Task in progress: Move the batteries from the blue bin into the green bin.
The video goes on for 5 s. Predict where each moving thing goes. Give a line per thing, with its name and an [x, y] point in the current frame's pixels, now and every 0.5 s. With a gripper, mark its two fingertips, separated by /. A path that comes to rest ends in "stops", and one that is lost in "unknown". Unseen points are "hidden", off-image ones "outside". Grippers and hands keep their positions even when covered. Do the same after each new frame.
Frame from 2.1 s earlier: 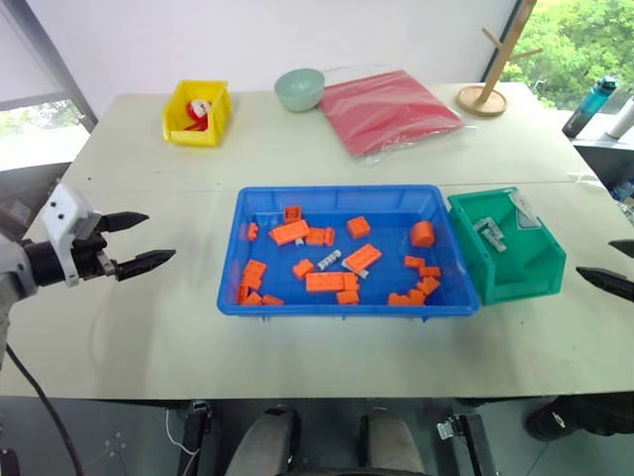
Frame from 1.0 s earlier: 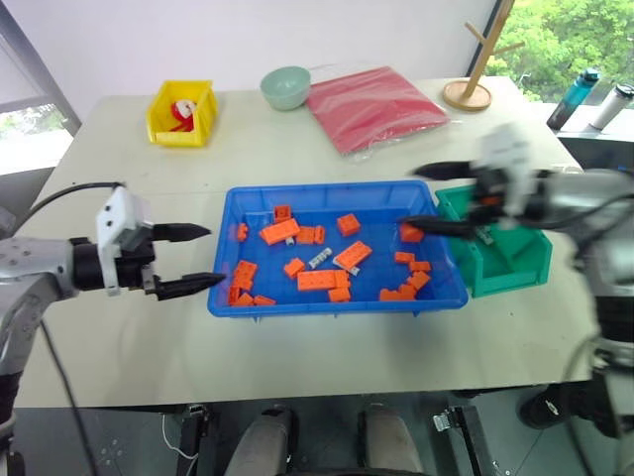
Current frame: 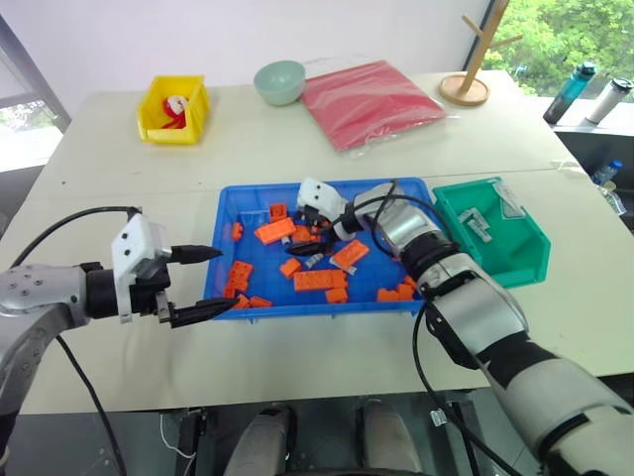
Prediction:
grey stick-shaped block: [284, 235] [278, 236] [274, 232] [274, 232] [274, 232] [274, 232] [274, 230] [304, 200] [424, 198] [492, 236] hidden
long orange brick: [274, 231] [268, 232] [249, 231] [249, 231] [249, 231] [249, 231] [249, 232] [254, 234] [257, 239] stops
left gripper: [224, 253]/[240, 299] [220, 250]/[239, 297] [222, 247]/[239, 295] [225, 244]/[241, 292] [223, 243]/[239, 290] [215, 233]/[233, 278] [215, 228]/[233, 273] [228, 225]/[246, 270] [250, 221]/[265, 266] [258, 218]/[271, 263] [252, 225]/[268, 271]
right gripper: [293, 217]/[284, 251] [283, 215]/[273, 249] [277, 223]/[270, 239] [271, 224]/[266, 237] [269, 214]/[266, 225] [264, 217]/[262, 246] [263, 219]/[268, 244] [298, 195]/[301, 206] [420, 196]/[416, 200] [424, 186]/[413, 204] [338, 212]/[334, 240]

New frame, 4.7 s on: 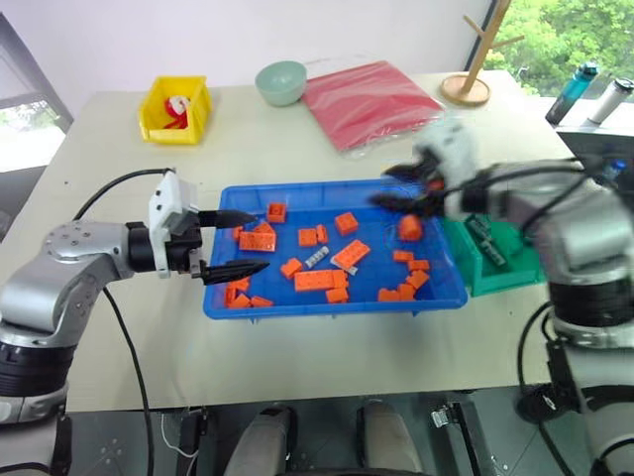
grey stick-shaped block: [316, 257] [316, 257] [317, 258] [318, 258] [333, 255] [414, 239] [494, 222] hidden hidden hidden hidden
grey stick-shaped block: [345, 266] [345, 266] [345, 266] [345, 266] [344, 266] [346, 266] [348, 266] [349, 266] [350, 266] [352, 264] [388, 215]
long orange brick: [350, 254] [350, 254] [352, 252] [354, 250] [355, 249] [358, 249] [361, 249] [363, 249] [363, 249] [361, 244] [363, 242]
left gripper: [257, 218]/[270, 264] [250, 229]/[266, 276] [248, 223]/[266, 270] [246, 216]/[265, 264] [250, 213]/[267, 262] [265, 214]/[281, 261] [280, 215]/[295, 261] [279, 220]/[292, 267] [275, 228]/[287, 277] [273, 215]/[287, 265] [270, 216]/[284, 264]
right gripper: [382, 173]/[368, 199] [309, 238]/[311, 268] [312, 243]/[313, 266] [314, 249]/[315, 265] [332, 249]/[331, 260] [414, 235]/[408, 244] [497, 220]/[485, 227] [438, 238]/[419, 253] [365, 264]/[352, 281] [355, 260]/[350, 268] [392, 215]/[385, 223]

